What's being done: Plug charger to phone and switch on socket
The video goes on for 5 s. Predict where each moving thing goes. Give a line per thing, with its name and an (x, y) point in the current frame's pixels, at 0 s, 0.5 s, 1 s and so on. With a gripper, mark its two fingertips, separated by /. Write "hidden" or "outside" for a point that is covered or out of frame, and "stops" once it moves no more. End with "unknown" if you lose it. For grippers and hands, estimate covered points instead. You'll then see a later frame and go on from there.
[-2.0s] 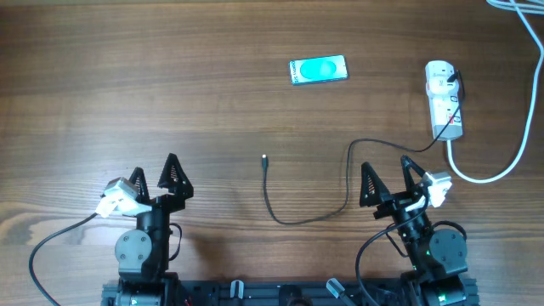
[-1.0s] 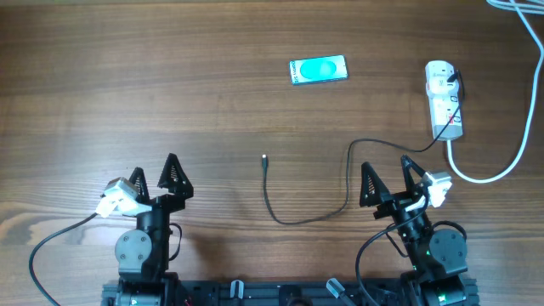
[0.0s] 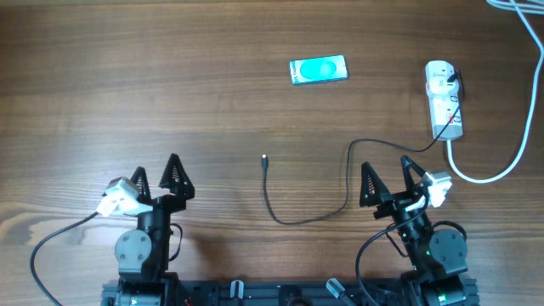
robot's left gripper: (142, 168)/(174, 156) (172, 166)/(203, 161) (193, 114)/(233, 114) (246, 95)/(282, 120) (247, 90)/(283, 117) (263, 52)/(295, 80) (283, 24)/(307, 56) (302, 32)/(318, 66) (310, 48)/(324, 80) (310, 54)/(324, 85) (311, 56)/(324, 86)

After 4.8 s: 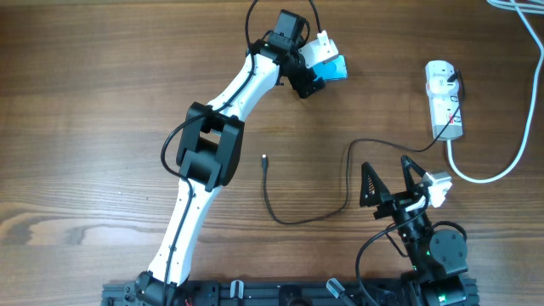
smartphone with turquoise screen: (319, 70) (320, 71) (316, 74) (299, 82) (285, 91) (277, 100) (270, 109) (267, 112) stops
robot's left gripper: (310, 55)/(324, 86) (313, 60)/(324, 83) (309, 65)/(320, 86) (289, 74)/(305, 91) (266, 92)/(287, 104) (253, 109)/(285, 119) (244, 116)/(279, 125) (252, 110)/(287, 122) (258, 100)/(291, 116) (261, 94)/(294, 110) (256, 102)/(289, 118)

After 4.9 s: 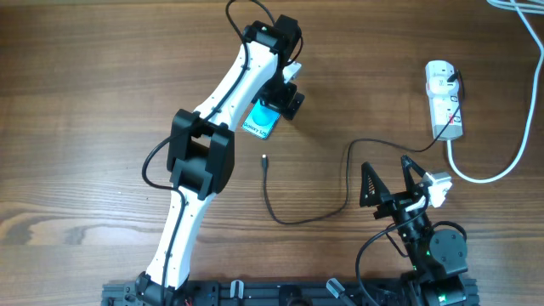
robot's left gripper: (257, 102)/(289, 118) (245, 106)/(278, 119) (241, 109)/(275, 124) (243, 101)/(276, 117) (245, 97)/(276, 117) (248, 106)/(278, 124) (248, 110)/(278, 126) (251, 116)/(273, 127) (251, 118)/(272, 127) (249, 121)/(271, 129) (256, 109)/(280, 113)

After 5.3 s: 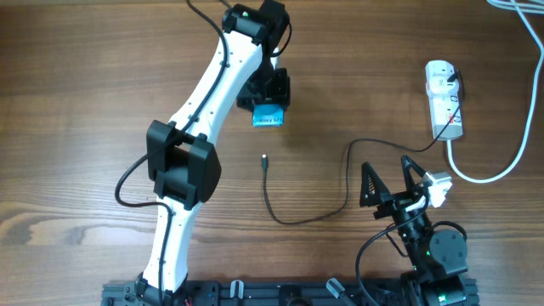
smartphone with turquoise screen: (268, 101) (283, 116) (289, 120) (294, 112) (299, 103) (300, 99) (301, 99) (301, 99) (303, 99) (304, 99) (320, 96)
robot's left gripper: (256, 110)/(282, 109) (273, 130)/(300, 126) (281, 133)/(308, 127) (288, 123)/(314, 115) (294, 113)/(319, 102) (297, 111)/(321, 98) (297, 110)/(321, 97) (297, 110)/(321, 96) (297, 109)/(320, 95) (285, 110)/(323, 89) (269, 98)/(313, 86)
robot's right gripper: (365, 163)/(402, 157) (365, 163)/(402, 157) (366, 163)/(402, 157) (369, 159)/(377, 169) (343, 154)/(358, 166) (307, 131)/(324, 136) (305, 114)/(317, 122) (304, 103)/(311, 109) (307, 107)/(308, 107) (308, 109)/(308, 110) (328, 106)/(329, 107)

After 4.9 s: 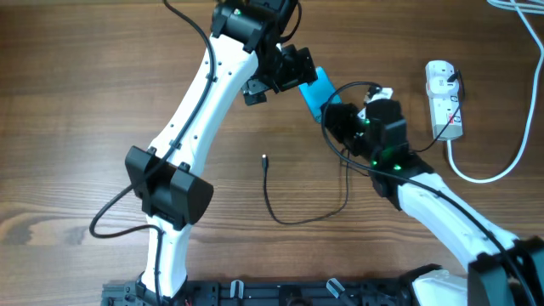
smartphone with turquoise screen: (320, 95) (321, 99) (317, 100) (314, 82) (288, 74) (268, 82) (261, 87) (248, 94) (246, 94) (251, 91) (256, 88)
robot's left gripper: (267, 98)/(310, 84) (269, 98)/(318, 94) (265, 125)/(304, 118) (256, 110)/(277, 97) (263, 99)/(278, 86) (258, 96)/(273, 81) (257, 87)/(270, 73) (255, 84)/(264, 67) (254, 80)/(255, 68) (254, 80)/(254, 68) (258, 88)/(262, 66)
robot's right gripper: (324, 107)/(325, 108) (327, 109)/(328, 110) (323, 112)/(323, 112) (322, 96)/(322, 97) (296, 89)/(296, 90) (278, 96)/(278, 97) (272, 101)/(273, 102) (259, 110)/(259, 111) (258, 110)/(258, 111) (258, 109)/(258, 110) (268, 101)/(268, 101)

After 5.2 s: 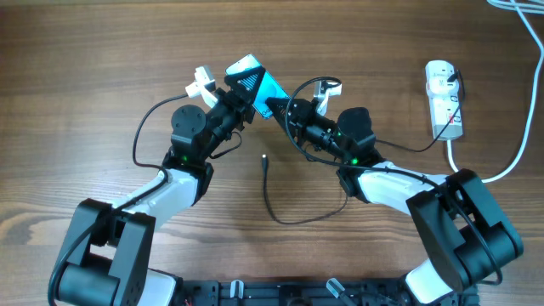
smartphone with turquoise screen: (258, 87) (257, 85) (256, 84) (253, 85) (240, 91) (228, 97) (240, 98) (265, 87) (252, 77) (230, 67) (217, 60)
robot's left gripper: (259, 86)/(262, 70) (260, 85)/(262, 75) (260, 83)/(260, 81) (260, 82)/(260, 82) (240, 88)/(240, 88) (231, 100)/(231, 100) (239, 102)/(239, 102) (267, 85)/(267, 84) (266, 81)/(266, 81) (222, 60)/(221, 59) (220, 61)/(219, 61)
robot's right gripper: (268, 101)/(268, 102) (267, 101)/(267, 102) (267, 101)/(267, 101) (262, 98)/(265, 112) (280, 96)/(289, 113) (293, 126)/(316, 135) (295, 138)/(325, 145) (302, 152)/(336, 157) (289, 161)/(322, 157) (254, 172)/(285, 161) (255, 173)/(279, 167)

